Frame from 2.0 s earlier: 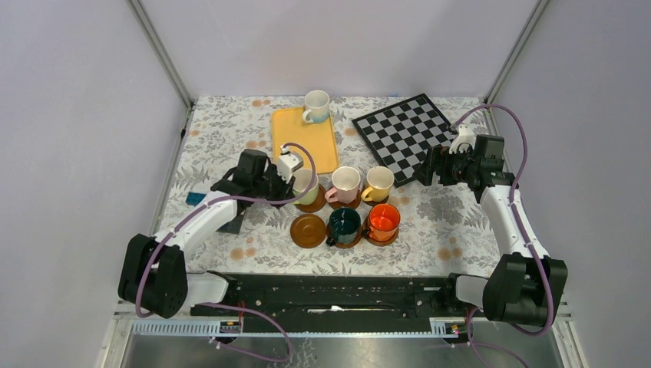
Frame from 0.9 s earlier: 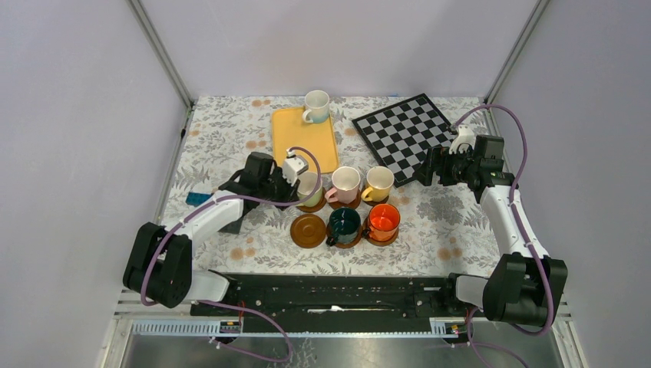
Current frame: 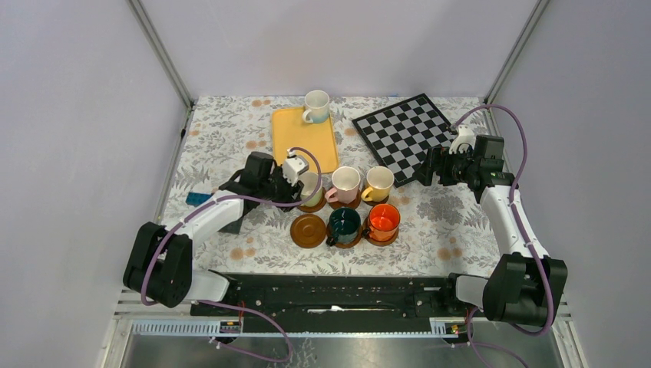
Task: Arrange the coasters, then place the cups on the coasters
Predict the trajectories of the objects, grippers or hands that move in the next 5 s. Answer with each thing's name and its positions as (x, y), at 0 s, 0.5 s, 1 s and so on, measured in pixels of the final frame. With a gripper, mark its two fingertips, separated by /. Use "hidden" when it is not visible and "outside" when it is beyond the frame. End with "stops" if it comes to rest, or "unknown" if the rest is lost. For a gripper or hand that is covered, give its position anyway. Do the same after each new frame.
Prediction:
white and pale blue mug: (316, 107) (316, 107) (316, 107) (316, 107) (316, 107) (314, 112) (307, 126) (295, 140) (294, 139) (284, 134) (274, 144)
robot's left gripper: (294, 193)/(301, 202) (288, 190)/(303, 207) (282, 145)/(301, 162) (295, 122)/(315, 132) (298, 116)/(317, 124) (306, 114)/(312, 116) (298, 133)/(301, 135) (282, 149)/(287, 152) (282, 151)/(288, 154) (279, 155)/(282, 156) (262, 153)/(266, 155)

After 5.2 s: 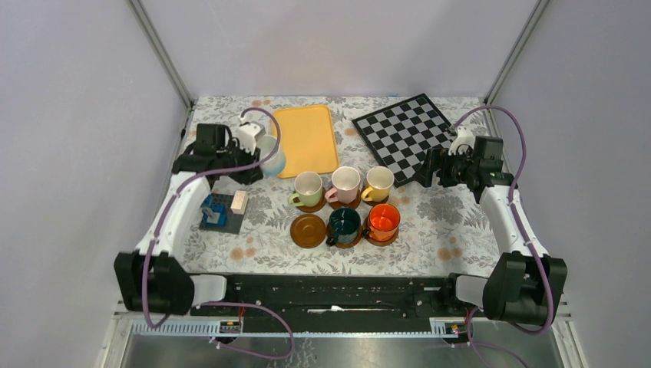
white and pale blue mug: (270, 156) (281, 200) (296, 216) (306, 227) stops
robot's left gripper: (259, 174)/(262, 176) (266, 212)/(268, 216) (287, 237)/(289, 241) (291, 234)/(292, 238) (291, 235)/(293, 238) (289, 229)/(295, 244) (286, 230)/(289, 238) (287, 236)/(289, 244) (287, 238)/(289, 252) (283, 180)/(290, 194) (266, 139)/(280, 142)

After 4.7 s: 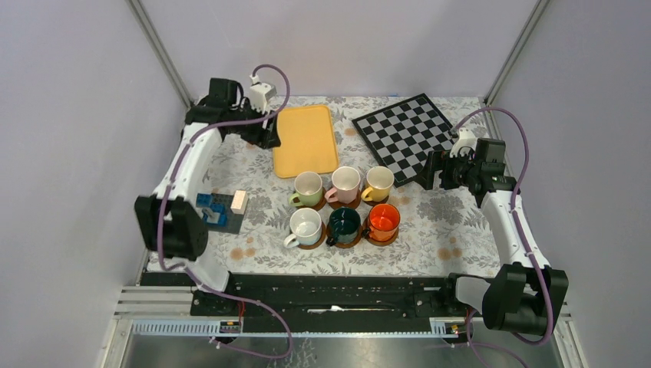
yellow tray: (304, 140) (304, 140) (304, 140) (302, 144) (281, 153) (263, 160) (249, 168) (237, 174) (251, 167) (274, 157) (285, 153)
grey baseplate with toy bricks: (221, 211) (221, 211) (221, 211) (221, 211) (221, 211) (220, 214) (214, 222) (209, 229) stops
robot's left gripper: (267, 136)/(281, 144) (266, 141)/(280, 143) (268, 153)/(279, 153) (270, 157)/(273, 157) (250, 166)/(252, 166) (231, 174)/(234, 174) (211, 178)/(213, 179) (203, 177)/(204, 178) (218, 164)/(220, 165) (250, 140)/(251, 142) (258, 109)/(272, 121)

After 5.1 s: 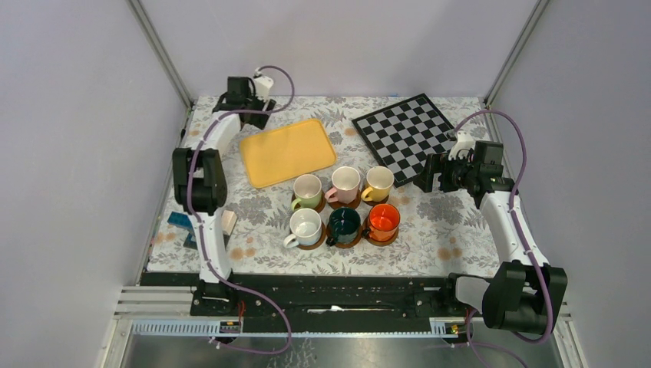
yellow tray: (288, 152) (288, 152) (291, 152) (297, 151) (313, 150) (324, 150) (334, 150) stops
black and white chessboard: (409, 138) (409, 138) (409, 138) (409, 138) (409, 138) (415, 138) (423, 137) stops
robot's left gripper: (245, 111)/(264, 121) (237, 153)/(253, 152) (244, 164)/(255, 162) (252, 156)/(257, 156) (271, 151)/(276, 151) (284, 149)/(289, 150) (293, 148)/(298, 149) (298, 148)/(304, 149) (290, 147)/(313, 148) (232, 113)/(257, 110) (226, 146)/(251, 142)
robot's right gripper: (415, 181)/(438, 178) (415, 181)/(438, 178) (415, 181)/(438, 177) (415, 181)/(438, 177) (415, 181)/(438, 177) (415, 181)/(438, 178) (415, 181)/(438, 178) (415, 182)/(438, 178) (415, 181)/(438, 178) (423, 145)/(448, 141) (424, 157)/(448, 157)

